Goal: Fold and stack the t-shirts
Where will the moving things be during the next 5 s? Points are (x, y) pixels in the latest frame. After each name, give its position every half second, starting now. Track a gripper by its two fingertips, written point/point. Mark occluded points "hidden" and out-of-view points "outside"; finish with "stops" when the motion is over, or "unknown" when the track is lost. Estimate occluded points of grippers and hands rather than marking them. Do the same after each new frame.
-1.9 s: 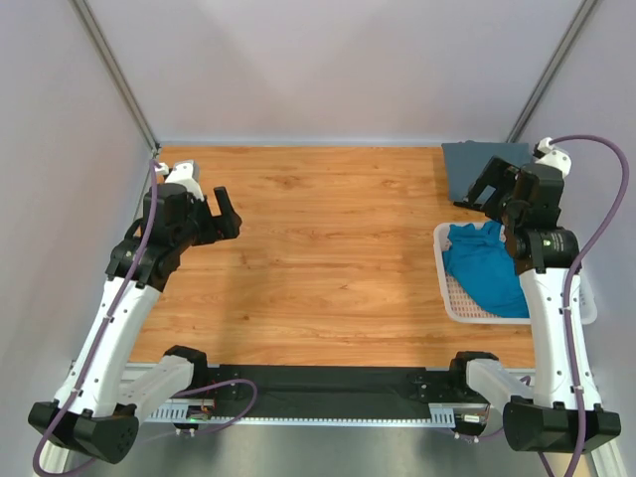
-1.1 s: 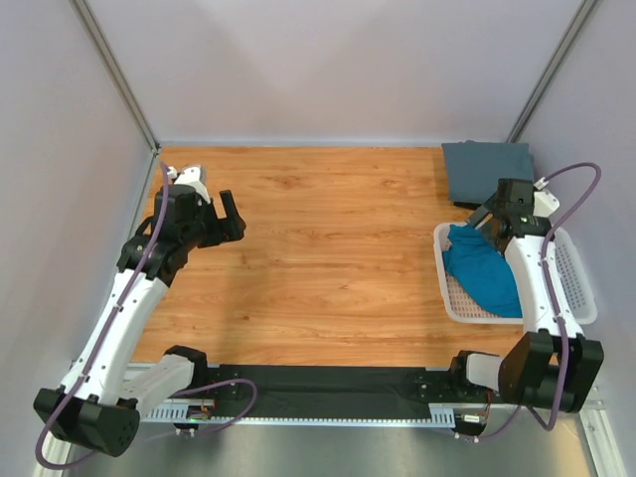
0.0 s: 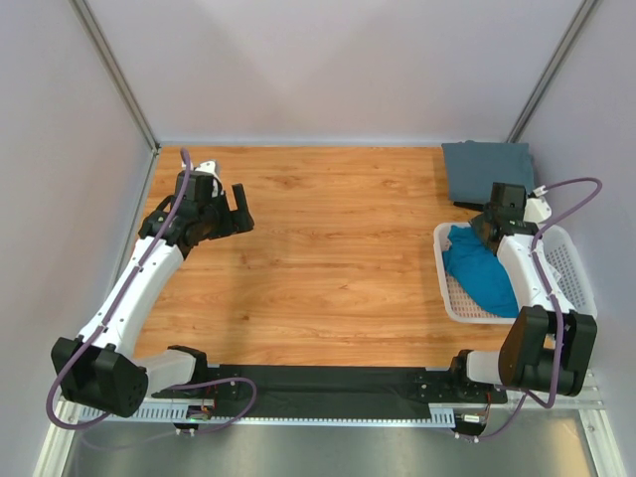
blue t-shirt: (489, 270) (491, 260) (491, 247) (446, 189) (328, 191) (314, 238) (314, 246) (314, 246) (314, 246) (312, 244) (291, 222)
robot's left gripper: (220, 229)/(252, 222) (219, 229)/(251, 221) (219, 226)/(252, 219) (216, 223)/(249, 216) (185, 229)/(221, 215) (170, 258)/(201, 236) (192, 264)/(220, 242) (214, 254)/(238, 233) (230, 244)/(249, 225) (248, 228)/(252, 223) (239, 154)/(239, 154)
robot's right gripper: (477, 225)/(483, 235) (473, 235)/(473, 235) (500, 171)/(500, 171) (409, 54)/(409, 54) (278, 101)/(278, 101) (278, 238)/(278, 238) (257, 250)/(276, 231) (342, 179)/(366, 182) (355, 193)/(378, 198) (373, 195)/(395, 202) (379, 193)/(398, 199)

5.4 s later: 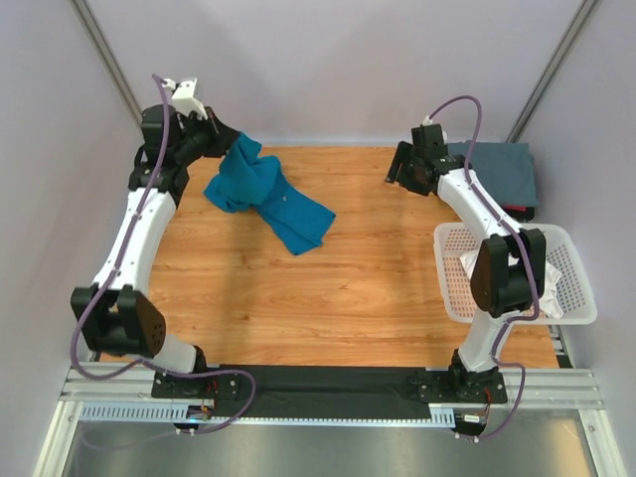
blue t-shirt: (267, 196) (274, 235) (277, 253) (277, 253) (277, 253) (277, 246) (278, 236) (274, 233) stops
robot's left gripper: (239, 133)/(239, 133) (288, 272)/(288, 272) (225, 245)/(257, 239) (218, 268)/(237, 248) (227, 267)/(239, 251) (234, 246)/(234, 246) (207, 212)/(207, 212) (198, 200)/(199, 200) (217, 210)/(237, 209) (249, 245)/(265, 247) (247, 254)/(257, 255)
robot's right gripper: (388, 181)/(408, 188) (384, 192)/(403, 199) (357, 206)/(381, 213) (311, 218)/(328, 220) (309, 228)/(323, 228) (325, 225)/(329, 224) (357, 211)/(357, 211) (386, 198)/(386, 198) (373, 200)/(378, 202) (372, 226)/(377, 228) (374, 227)/(379, 229)

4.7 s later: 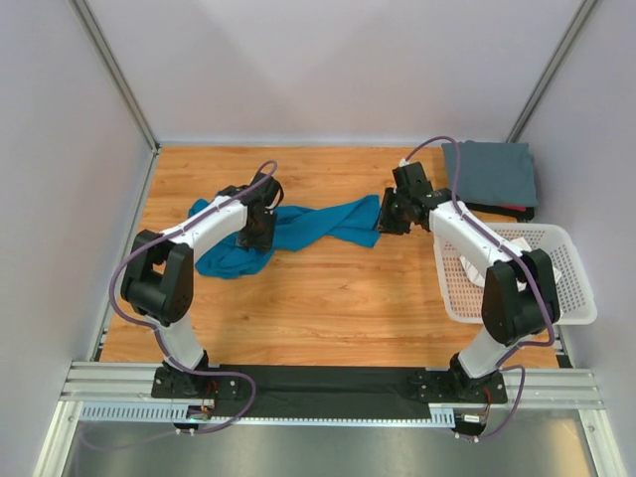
blue t-shirt: (274, 233) (274, 232) (275, 233) (269, 253) (260, 269) (262, 270) (274, 263) (298, 262) (304, 270) (304, 270) (303, 262)
robot's left gripper: (249, 250)/(264, 252) (250, 255)/(251, 255) (250, 249)/(250, 249) (256, 288)/(256, 288) (271, 308)/(271, 308) (272, 312)/(272, 312) (275, 286)/(275, 286) (278, 296)/(278, 296) (241, 241)/(273, 240) (234, 218)/(254, 210) (239, 220)/(255, 212)
robot's right gripper: (374, 229)/(379, 230) (374, 230)/(379, 231) (380, 225)/(385, 227) (362, 212)/(380, 225) (334, 226)/(350, 235) (338, 225)/(338, 225) (371, 194)/(371, 194) (401, 296)/(401, 296) (381, 244)/(397, 247) (392, 223)/(400, 226) (387, 227)/(393, 229)

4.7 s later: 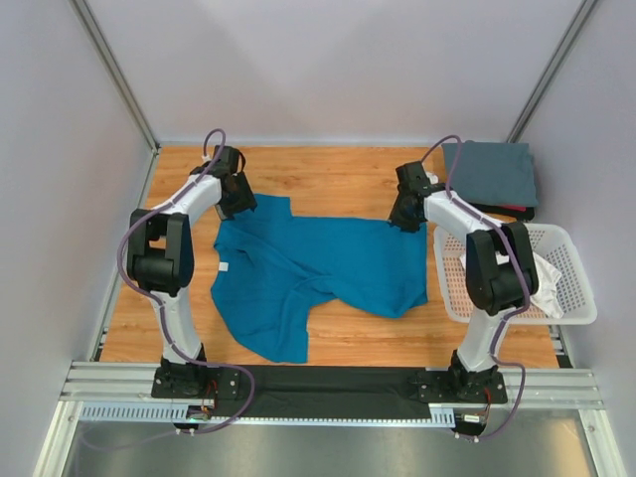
blue t-shirt: (304, 270) (302, 258) (300, 247) (298, 235) (296, 230) (296, 230) (296, 230) (296, 230) (296, 231) (294, 239) (291, 257)
robot's left gripper: (235, 218)/(253, 210) (241, 218)/(255, 209) (237, 204)/(249, 193) (235, 183)/(245, 173) (232, 173)/(249, 161) (293, 189)/(315, 191) (280, 258)/(298, 263) (284, 249)/(299, 253) (295, 258)/(295, 258) (298, 292)/(298, 292) (294, 327)/(294, 327)
robot's right gripper: (392, 225)/(401, 229) (385, 221)/(390, 224) (375, 204)/(380, 206) (377, 186)/(383, 189) (372, 170)/(384, 174) (388, 196)/(403, 200) (402, 228)/(417, 231) (402, 229)/(416, 232) (404, 234)/(417, 238) (401, 237)/(414, 241) (396, 243)/(409, 246)

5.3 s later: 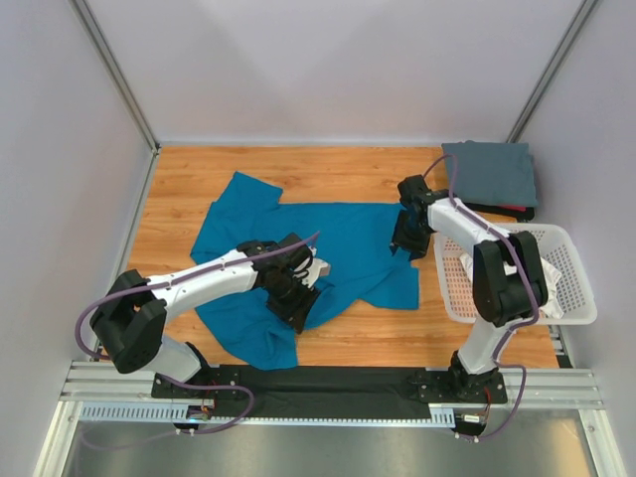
blue t-shirt: (291, 265) (291, 265) (291, 265) (291, 265) (296, 262) (302, 255) (304, 254) (306, 260) stops
robot's left gripper: (290, 323)/(302, 332) (277, 246)/(307, 255) (289, 232)/(312, 232) (296, 236)/(318, 234) (306, 221)/(326, 216) (303, 208)/(322, 201) (302, 203)/(321, 199) (304, 197)/(323, 194) (290, 172)/(317, 169) (283, 243)/(309, 243) (291, 282)/(316, 284)
robot's right gripper: (395, 254)/(409, 258) (383, 268)/(396, 274) (384, 269)/(390, 273) (387, 273)/(387, 273) (391, 284)/(391, 284) (394, 307)/(394, 307) (386, 320)/(386, 320) (393, 331)/(397, 332) (378, 255)/(395, 260) (385, 221)/(396, 226) (379, 217)/(388, 220)

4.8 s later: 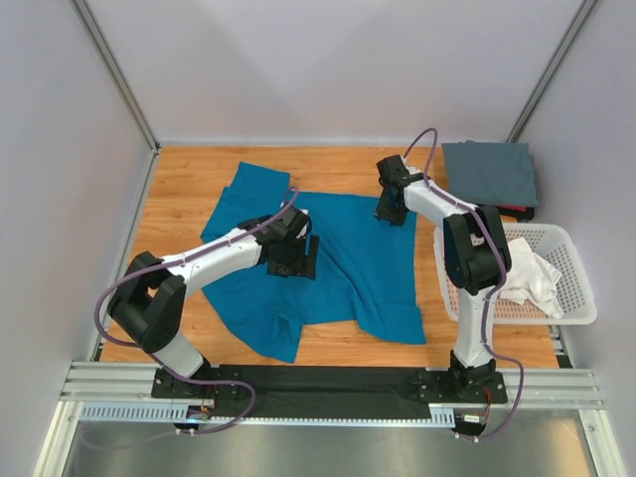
robot's left gripper: (289, 276)/(315, 277) (294, 294)/(315, 296) (287, 302)/(308, 304) (285, 304)/(306, 307) (279, 302)/(302, 306) (243, 197)/(268, 188) (239, 157)/(261, 149) (234, 163)/(252, 154) (242, 169)/(256, 161) (238, 183)/(252, 177) (233, 179)/(249, 173)
robot's right gripper: (382, 220)/(391, 223) (377, 211)/(386, 214) (379, 205)/(388, 208) (382, 204)/(391, 207) (383, 203)/(393, 206) (380, 150)/(403, 157) (385, 161)/(407, 170) (388, 162)/(408, 171) (389, 162)/(409, 172) (389, 180)/(409, 189) (393, 184)/(413, 193)

